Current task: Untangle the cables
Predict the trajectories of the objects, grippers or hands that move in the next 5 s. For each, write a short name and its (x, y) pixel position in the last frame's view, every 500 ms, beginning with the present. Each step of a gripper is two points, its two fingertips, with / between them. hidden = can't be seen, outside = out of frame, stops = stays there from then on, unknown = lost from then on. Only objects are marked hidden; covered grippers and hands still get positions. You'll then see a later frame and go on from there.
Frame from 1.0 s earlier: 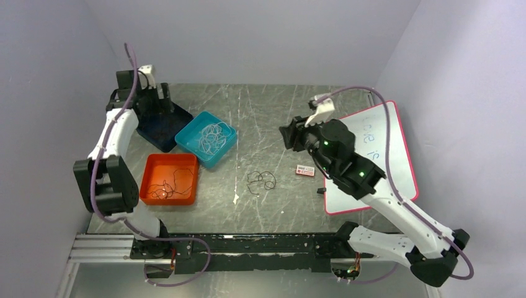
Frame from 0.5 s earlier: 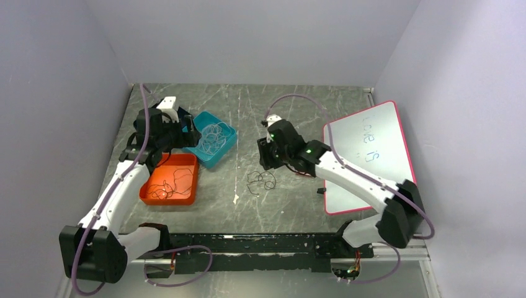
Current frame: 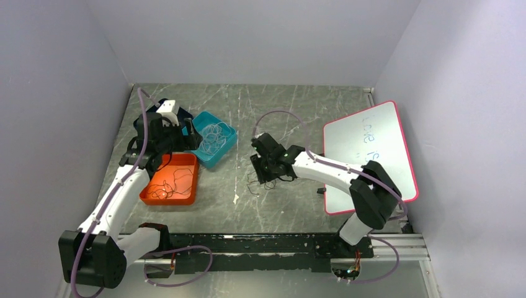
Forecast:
thin dark brown cable: (261, 181) (264, 183) (264, 178) (268, 162) (266, 149) (257, 143) (255, 138) (247, 128) (227, 120) (196, 113) (164, 109)
robot's left gripper: (183, 138)/(202, 137) (185, 139)/(203, 139) (188, 138)/(205, 139) (206, 131)/(219, 139) (227, 128)/(236, 143) (256, 122)/(261, 138) (265, 131)/(265, 132) (253, 123)/(253, 123) (234, 114)/(234, 114) (191, 90)/(191, 90) (168, 89)/(168, 89)
robot's right gripper: (259, 179)/(267, 176) (266, 185)/(272, 182) (269, 177)/(269, 177) (259, 143)/(259, 143) (255, 116)/(255, 116) (250, 107)/(250, 107) (254, 104)/(254, 104) (277, 107)/(277, 107) (293, 114)/(299, 114) (294, 122)/(301, 122) (292, 131)/(299, 131)

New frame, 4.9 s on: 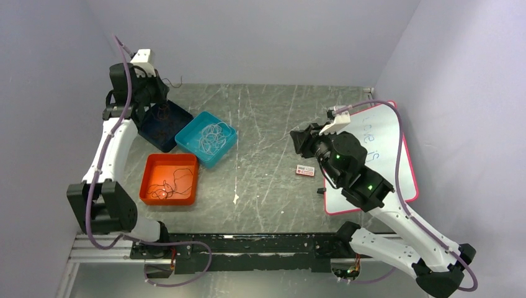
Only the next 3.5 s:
thin dark brown cable: (164, 108) (164, 114) (164, 124) (163, 128) stops
robot's left gripper: (168, 88)/(168, 88) (165, 91)/(165, 91) (168, 111)/(168, 111) (167, 115)/(169, 114) (164, 117)/(175, 114) (153, 104)/(170, 100) (154, 111)/(175, 110) (158, 137)/(180, 138)
robot's right gripper: (292, 131)/(299, 130) (292, 132)/(299, 131) (290, 134)/(297, 133) (290, 135)/(297, 135) (290, 135)/(297, 135) (289, 136)/(297, 135) (288, 133)/(313, 132) (297, 140)/(322, 140)

